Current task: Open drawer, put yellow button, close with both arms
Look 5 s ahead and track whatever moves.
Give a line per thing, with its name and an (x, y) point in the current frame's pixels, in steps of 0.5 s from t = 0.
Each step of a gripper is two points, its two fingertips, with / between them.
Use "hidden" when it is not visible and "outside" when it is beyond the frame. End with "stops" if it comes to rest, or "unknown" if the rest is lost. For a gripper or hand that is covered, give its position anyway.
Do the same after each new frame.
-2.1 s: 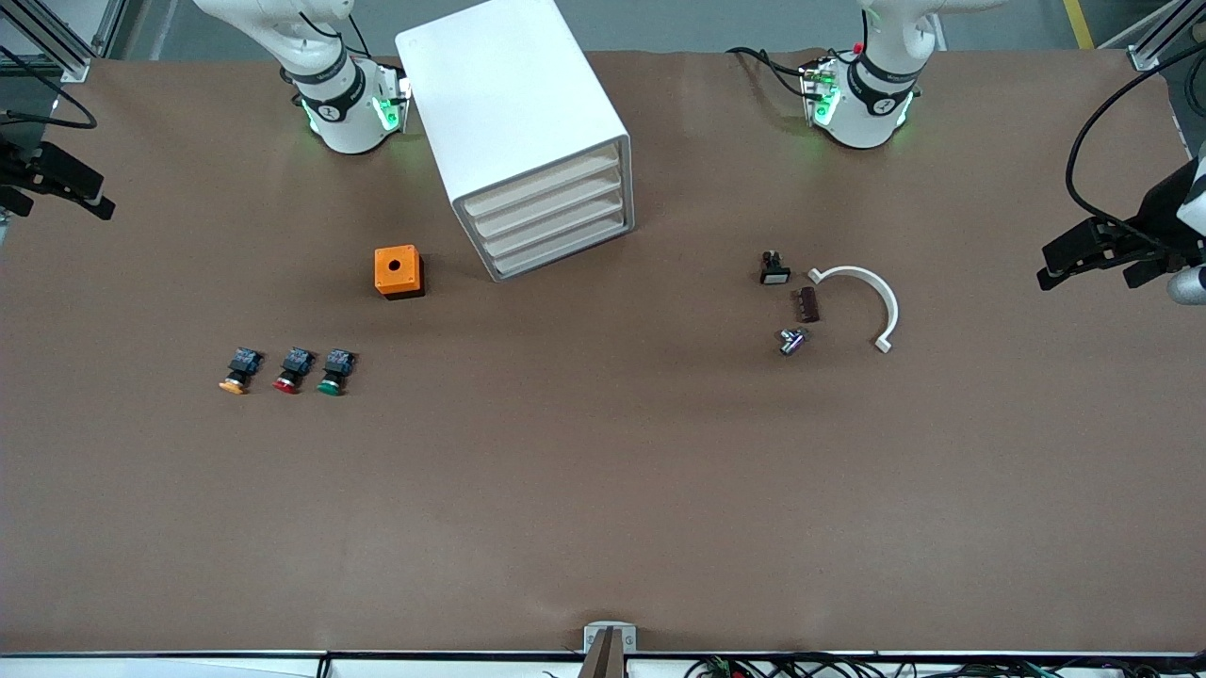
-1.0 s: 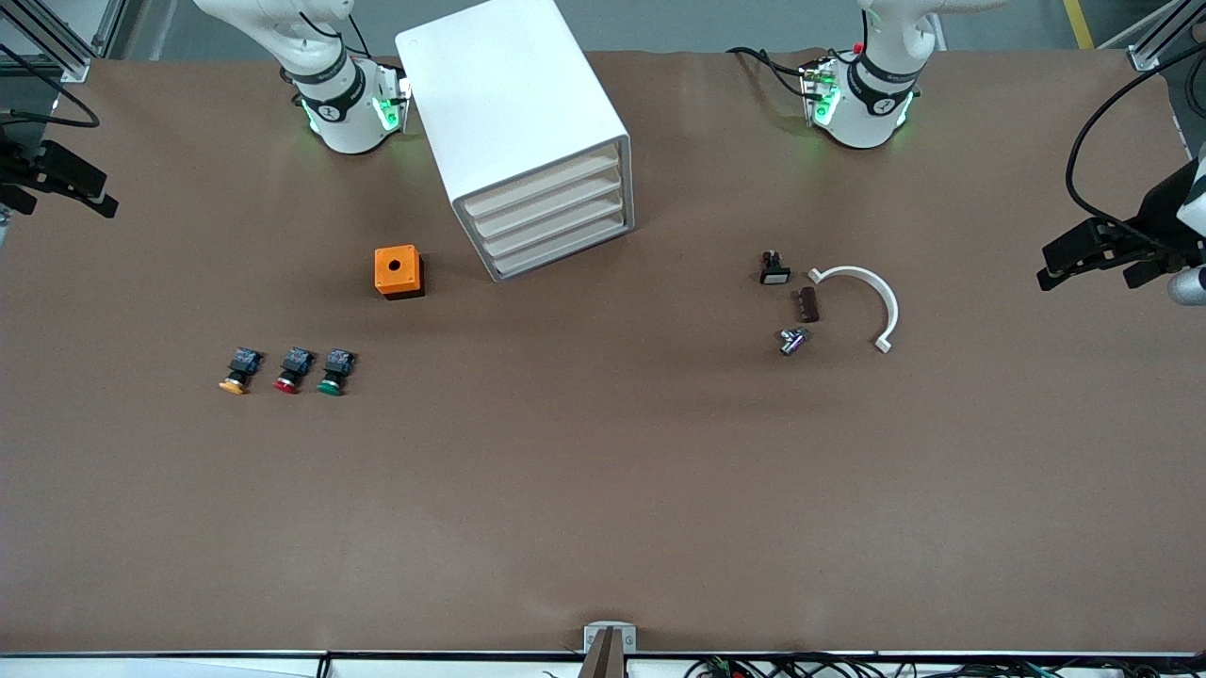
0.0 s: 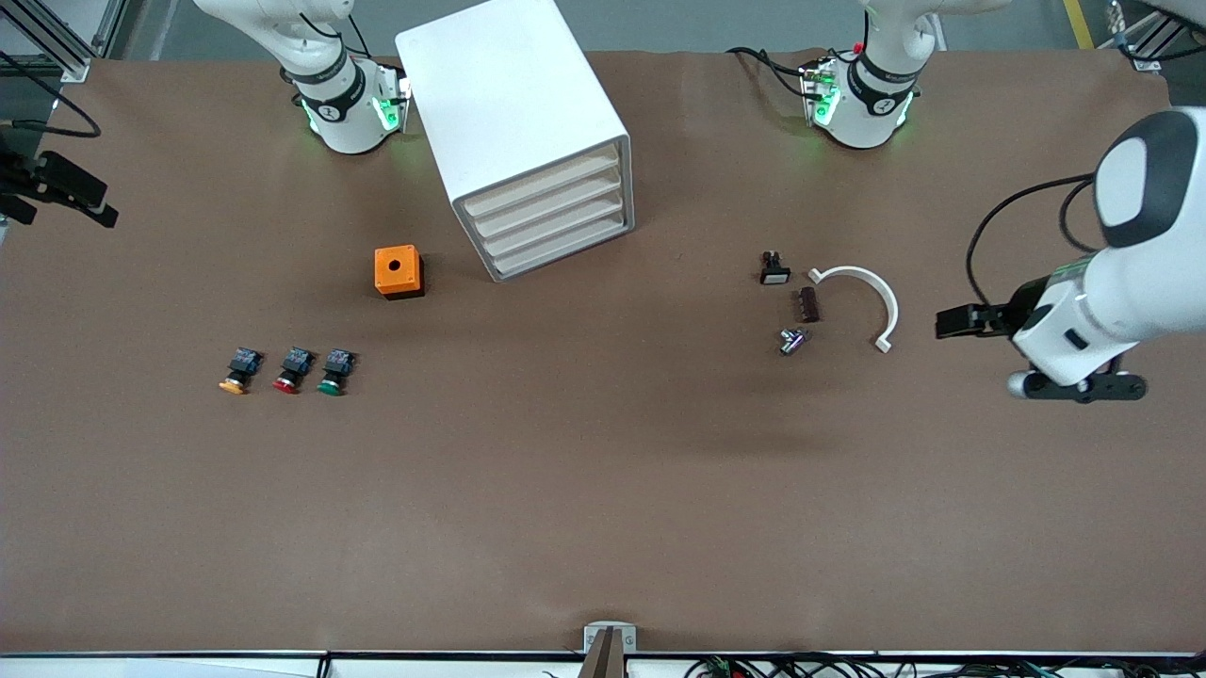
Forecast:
robot's left gripper: (941, 332)/(1007, 332) (845, 366)/(896, 353) (751, 360)/(793, 328) (661, 331)/(696, 283) (632, 310)/(651, 256) (618, 261)/(628, 216) (599, 225)/(604, 186) (592, 204)/(594, 186) (590, 189)/(591, 172) (583, 170)/(583, 153) (580, 158)/(579, 150)
robot's right gripper: (36, 218)/(112, 221) (49, 279)/(119, 285) (52, 311)/(119, 320) (112, 353)/(166, 365) (162, 372)/(209, 384) (191, 370)/(236, 382) (202, 364)/(246, 376) (209, 359)/(252, 371) (213, 358)/(256, 369) (222, 355)/(260, 366) (235, 358)/(254, 363)

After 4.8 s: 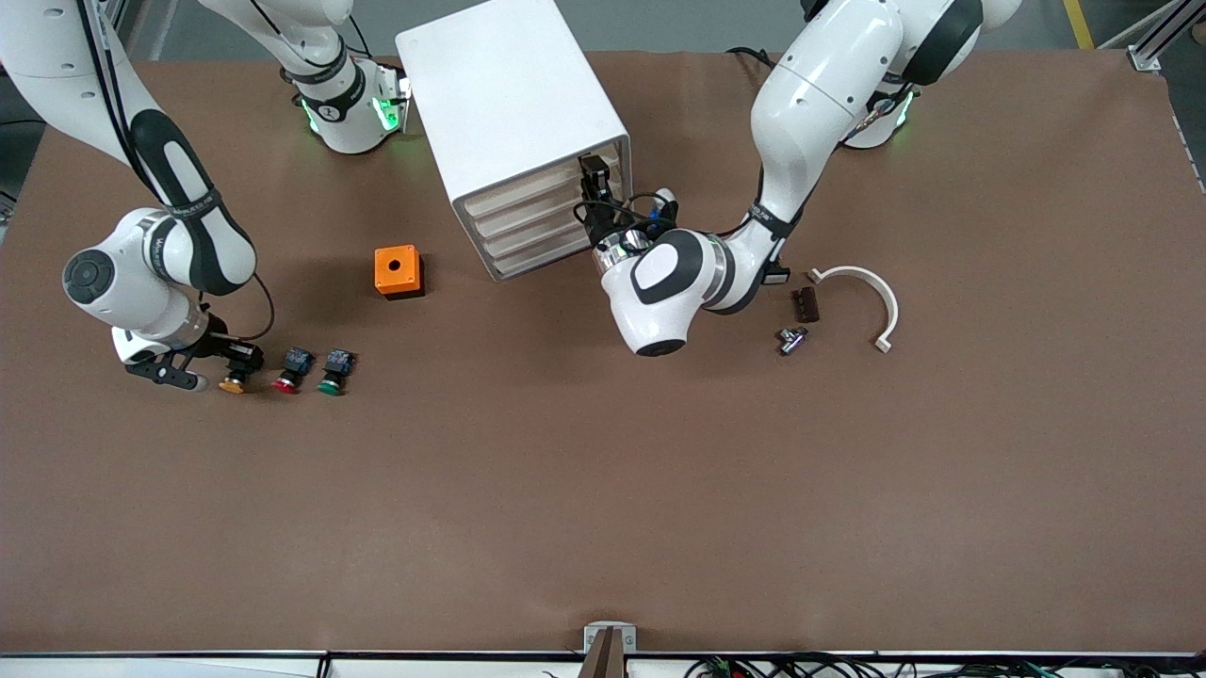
yellow button: (239, 371) (237, 372) (245, 367) (284, 345) (327, 319) (381, 288) (444, 256) (497, 235) (541, 222) (568, 221) (575, 225)
white drawer: (513, 111) (513, 111) (515, 117) (526, 140) (538, 166) (547, 186) stops
robot's left gripper: (580, 161)/(580, 148) (581, 157)/(580, 153) (581, 158)/(581, 154) (590, 174)/(590, 170) (605, 202)/(605, 198) (617, 226)/(617, 221) (620, 235)/(620, 228) (625, 252)/(625, 228) (617, 267)/(627, 226) (614, 286)/(638, 237) (618, 318)/(652, 267)
robot's right gripper: (236, 357)/(255, 363) (232, 360)/(250, 366) (247, 353)/(266, 361) (285, 324)/(304, 336) (336, 298)/(355, 314) (408, 259)/(425, 278) (462, 234)/(478, 253) (509, 216)/(523, 236) (556, 205)/(569, 224) (584, 205)/(596, 224) (585, 202)/(601, 228)

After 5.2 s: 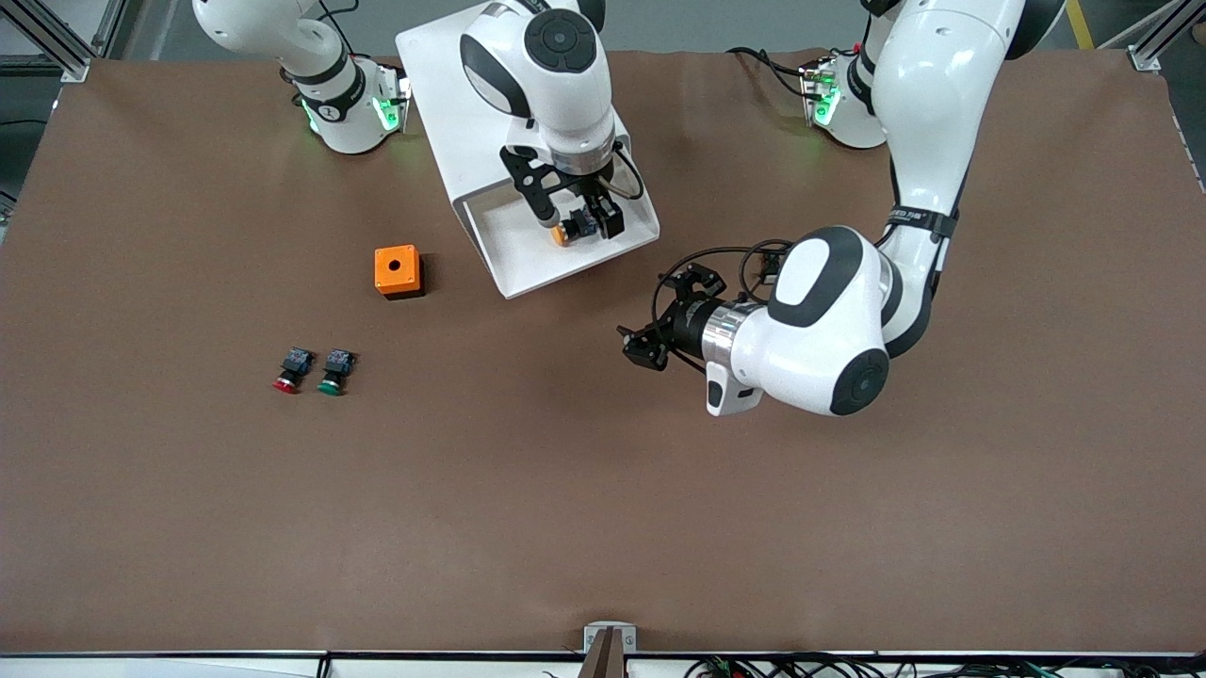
white drawer: (550, 194) (550, 194) (550, 194) (550, 194) (550, 194) (550, 194) (547, 188) (539, 173) (530, 153) (522, 133) (516, 120)
robot's left gripper: (621, 330)/(659, 282) (638, 340)/(686, 307) (618, 353)/(666, 321) (592, 331)/(641, 302) (569, 304)/(619, 279) (561, 297)/(611, 273) (552, 287)/(602, 263) (539, 271)/(589, 248) (532, 259)/(581, 237) (524, 244)/(573, 223) (516, 229)/(564, 208)
robot's right gripper: (582, 194)/(608, 232) (539, 197)/(585, 233) (394, 234)/(458, 255) (231, 255)/(303, 260) (112, 258)/(185, 256) (74, 245)/(145, 248) (83, 247)/(152, 249) (77, 254)/(147, 257) (50, 255)/(124, 258) (31, 245)/(107, 248) (17, 226)/(94, 230)

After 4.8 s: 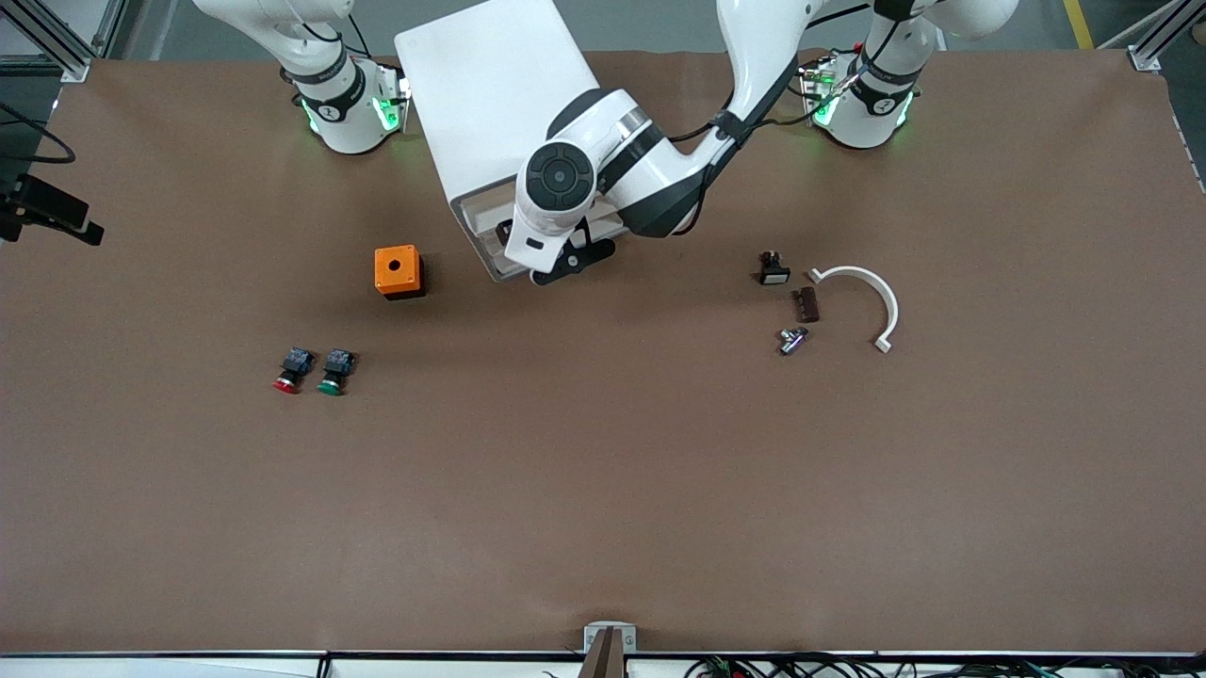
robot's left gripper: (518, 233)/(566, 212) (512, 222)/(561, 201) (510, 216)/(557, 194) (510, 216)/(557, 195) (517, 240)/(566, 214) (557, 288)/(603, 254) (635, 351)/(678, 311) (742, 412)/(777, 365) (795, 404)/(842, 367) (895, 346)/(956, 336) (972, 288)/(1037, 286)
robot's right gripper: (21, 234)/(98, 238) (25, 216)/(101, 219) (32, 204)/(108, 207) (30, 208)/(107, 208) stops

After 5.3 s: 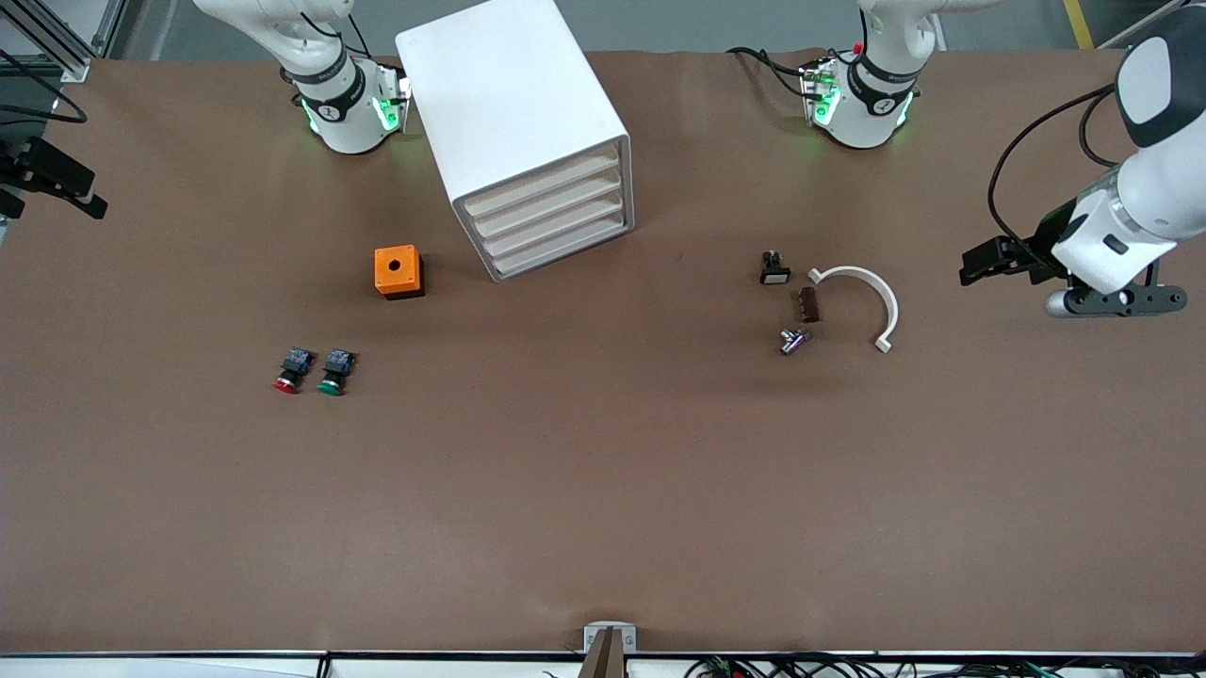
robot's left gripper: (965, 279)/(1030, 278) (1011, 269)/(1077, 267) (1060, 268)/(1133, 265) (1052, 266)/(1125, 264) (1048, 265)/(1121, 264) (1044, 265)/(1118, 264) (1047, 245)/(1125, 247) (1051, 232)/(1131, 233) (1043, 238)/(1120, 237) stops

